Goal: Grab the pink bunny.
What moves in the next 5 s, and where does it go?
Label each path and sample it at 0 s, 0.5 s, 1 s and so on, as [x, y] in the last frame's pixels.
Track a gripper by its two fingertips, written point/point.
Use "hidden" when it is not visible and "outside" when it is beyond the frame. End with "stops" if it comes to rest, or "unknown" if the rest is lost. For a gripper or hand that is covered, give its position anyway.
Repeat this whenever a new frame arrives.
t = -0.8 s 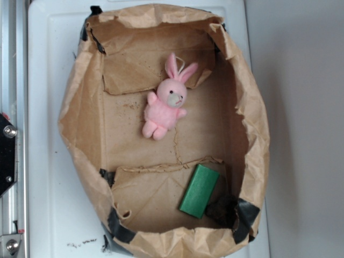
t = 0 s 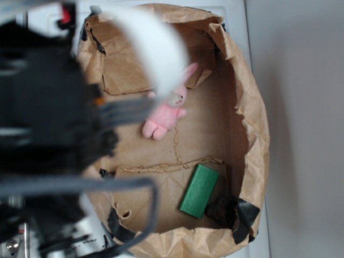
pink plush bunny: [167, 101] [167, 101] [167, 101] [167, 101] [167, 101] [167, 101] [167, 101] [166, 100] [164, 100] [161, 105] [156, 111]
black robot gripper: [81, 156]/[75, 108] [113, 147]/[105, 97] [146, 137]/[134, 87] [179, 128]/[163, 77] [185, 126]/[169, 74] [185, 121]/[167, 72] [183, 111]/[161, 71] [177, 110]/[162, 80] [171, 109]/[162, 90] [170, 112]/[161, 94] [166, 119]/[156, 99]

